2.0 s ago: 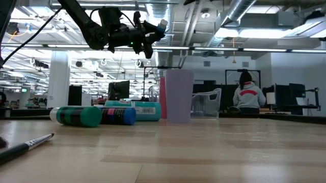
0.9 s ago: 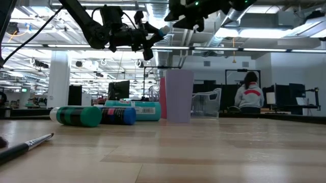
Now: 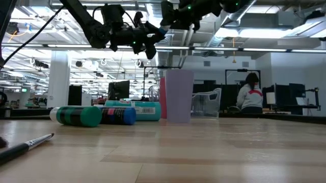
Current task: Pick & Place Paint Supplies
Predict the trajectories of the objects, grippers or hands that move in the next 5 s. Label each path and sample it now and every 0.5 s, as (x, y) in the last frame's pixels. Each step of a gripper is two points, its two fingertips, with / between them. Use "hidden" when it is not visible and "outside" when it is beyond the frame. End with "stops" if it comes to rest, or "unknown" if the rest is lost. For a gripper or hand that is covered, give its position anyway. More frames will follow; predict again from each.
light blue paint bottle with white cap: (158, 35) (159, 35) (166, 39) (165, 38) (166, 37) (166, 36) (166, 36) (167, 32) (166, 28) (168, 30) (169, 29)
robot's left gripper: (165, 36)/(163, 31) (164, 38)/(163, 34) (171, 41)/(170, 37) (172, 38)/(171, 34) (173, 36)/(172, 31) (174, 34)/(172, 30) (174, 33)/(173, 28) (175, 33)/(173, 28) stops
robot's right gripper: (160, 24)/(169, 27) (164, 29)/(172, 31) (166, 31)/(174, 34) (166, 30)/(173, 32) (164, 28)/(171, 30) (164, 28)/(170, 30) (165, 30)/(170, 31) (166, 34)/(172, 35) (166, 38)/(173, 40) (167, 28)/(174, 30) (170, 23)/(178, 25)

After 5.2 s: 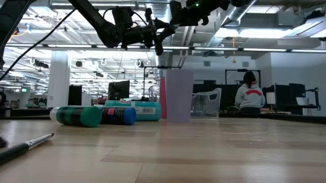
light blue paint bottle with white cap: (170, 29) (170, 30) (170, 30) (170, 30) (170, 30) (170, 30) (172, 32) (175, 33) (181, 35) (198, 43) (204, 64)
robot's left gripper: (175, 30)/(173, 25) (175, 30)/(174, 26) (175, 30)/(174, 26) (176, 30)/(174, 25) (176, 29)/(175, 25) (177, 31)/(175, 23) (177, 33)/(175, 24) (178, 44)/(176, 30) (174, 48)/(172, 30) (168, 49)/(166, 32) (168, 48)/(167, 30)
robot's right gripper: (170, 24)/(177, 26) (170, 24)/(177, 26) (171, 25)/(177, 26) (171, 25)/(177, 26) (171, 25)/(176, 26) (172, 25)/(177, 26) (173, 25)/(178, 26) (175, 24)/(180, 25) (176, 24)/(180, 25) (195, 32)/(200, 33) (201, 54)/(206, 54)

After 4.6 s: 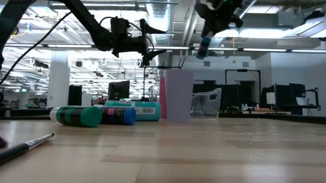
light blue paint bottle with white cap: (205, 46) (203, 68) (200, 81) (200, 92) (201, 99) (202, 100) (202, 102) stops
robot's left gripper: (167, 49)/(165, 32) (169, 47)/(167, 29) (163, 40)/(161, 22) (141, 28)/(138, 8) (130, 12)/outside (135, 16)/outside stops
robot's right gripper: (202, 37)/(207, 38) (199, 59)/(204, 60) (196, 73)/(200, 74) (196, 83)/(200, 84) (197, 92)/(201, 92) (197, 91)/(202, 91) (197, 94)/(202, 95) (198, 97)/(203, 97) (196, 98)/(203, 98) (195, 97)/(204, 98) (188, 85)/(197, 86)

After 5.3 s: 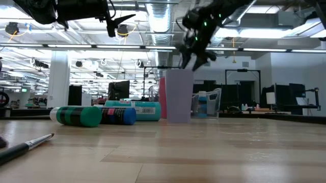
robot's left gripper: (136, 14)/outside (136, 8)/outside outside outside outside outside outside (81, 54)/(83, 50) (71, 94)/(73, 95) (70, 109)/(70, 112) (73, 118)/(74, 122)
robot's right gripper: (182, 69)/(190, 71) (174, 41)/(180, 45) outside outside outside outside outside outside outside outside outside

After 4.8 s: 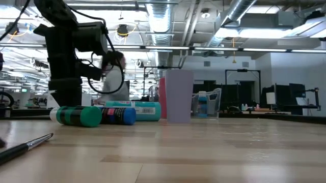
thin black paintbrush with orange tip: (35, 118) (35, 118) (35, 118) (34, 117) (33, 114) (42, 99) (81, 64) (109, 29) (115, 13) (116, 7) (118, 6)
robot's left gripper: (73, 116)/(73, 120) (69, 123)/(70, 125) (68, 124)/(70, 125) (67, 124)/(67, 124) (72, 113)/(72, 113) (78, 100)/(78, 100) (110, 62)/(110, 62) (122, 27)/(122, 27) (121, 9)/(121, 9) (121, 5)/(121, 5) (125, 6)/(125, 6)
robot's right gripper: outside outside outside outside outside outside outside/(112, 6) outside/(113, 8) outside/(114, 7) stops

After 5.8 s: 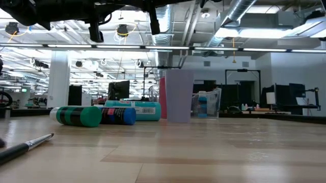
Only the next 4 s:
thin black paintbrush with orange tip: (122, 5) (156, 8) (180, 27) (185, 52) (182, 70) hidden hidden hidden hidden
robot's left gripper: (126, 4)/(125, 2) (126, 7)/outside (126, 8)/outside (129, 18)/outside (130, 20)/outside (130, 21)/outside (130, 20)/outside (127, 11)/outside outside
robot's right gripper: outside/(114, 0) outside (188, 14)/(188, 15) (187, 29)/(187, 29) (178, 49)/(181, 51) (177, 49)/(181, 51) (176, 30)/(179, 33) (167, 1)/(170, 5) outside

